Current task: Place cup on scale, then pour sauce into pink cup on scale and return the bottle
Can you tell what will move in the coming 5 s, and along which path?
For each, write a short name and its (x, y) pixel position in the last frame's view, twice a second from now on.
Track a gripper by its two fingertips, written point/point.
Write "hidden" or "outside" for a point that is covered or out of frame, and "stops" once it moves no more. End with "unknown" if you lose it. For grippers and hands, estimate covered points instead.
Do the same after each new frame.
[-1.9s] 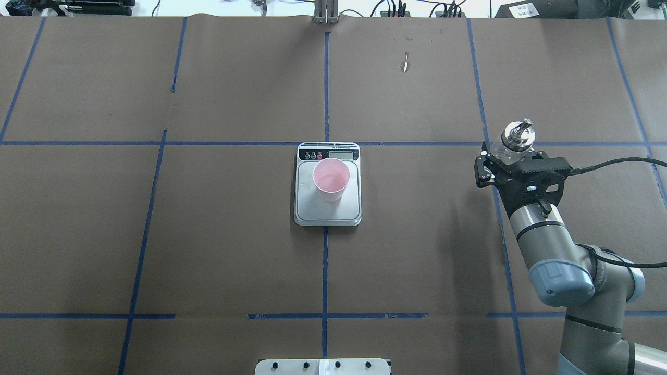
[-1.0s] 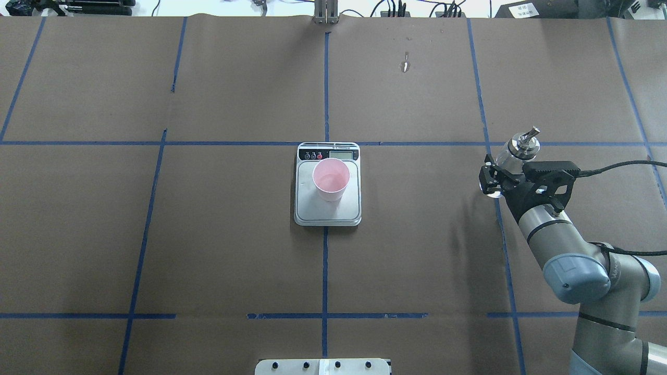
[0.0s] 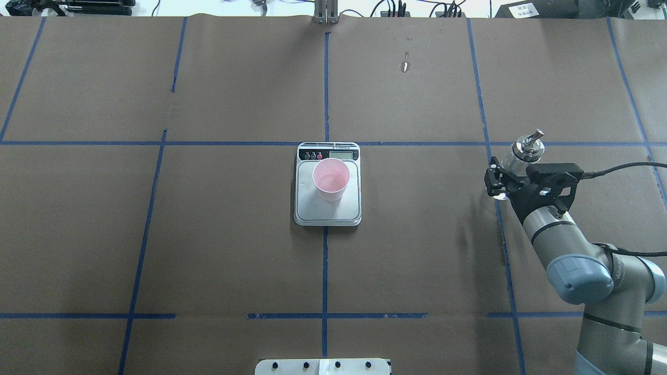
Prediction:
robot's right gripper: (494, 160)/(522, 159) (494, 161)/(522, 160) (493, 161)/(521, 160) (488, 162)/(526, 161) (488, 162)/(528, 161) (493, 163)/(533, 162) (492, 168)/(532, 166) (489, 174)/(529, 172) (499, 183)/(540, 180) (512, 197)/(555, 192) (534, 199)/(580, 193)

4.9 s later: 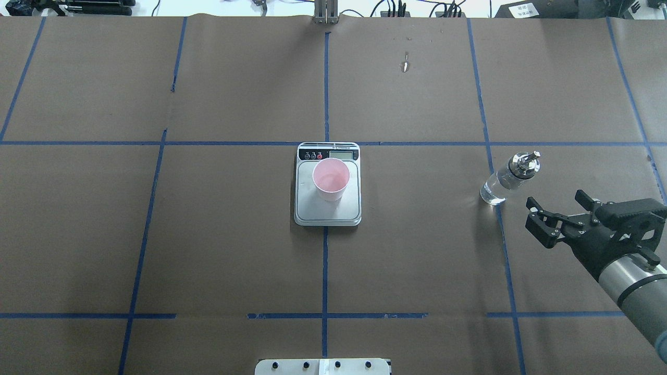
robot's right gripper: (530, 200)/(575, 193) (546, 189)/(595, 182) (595, 154)/(646, 145) (657, 128)/outside outside outside outside outside outside outside outside

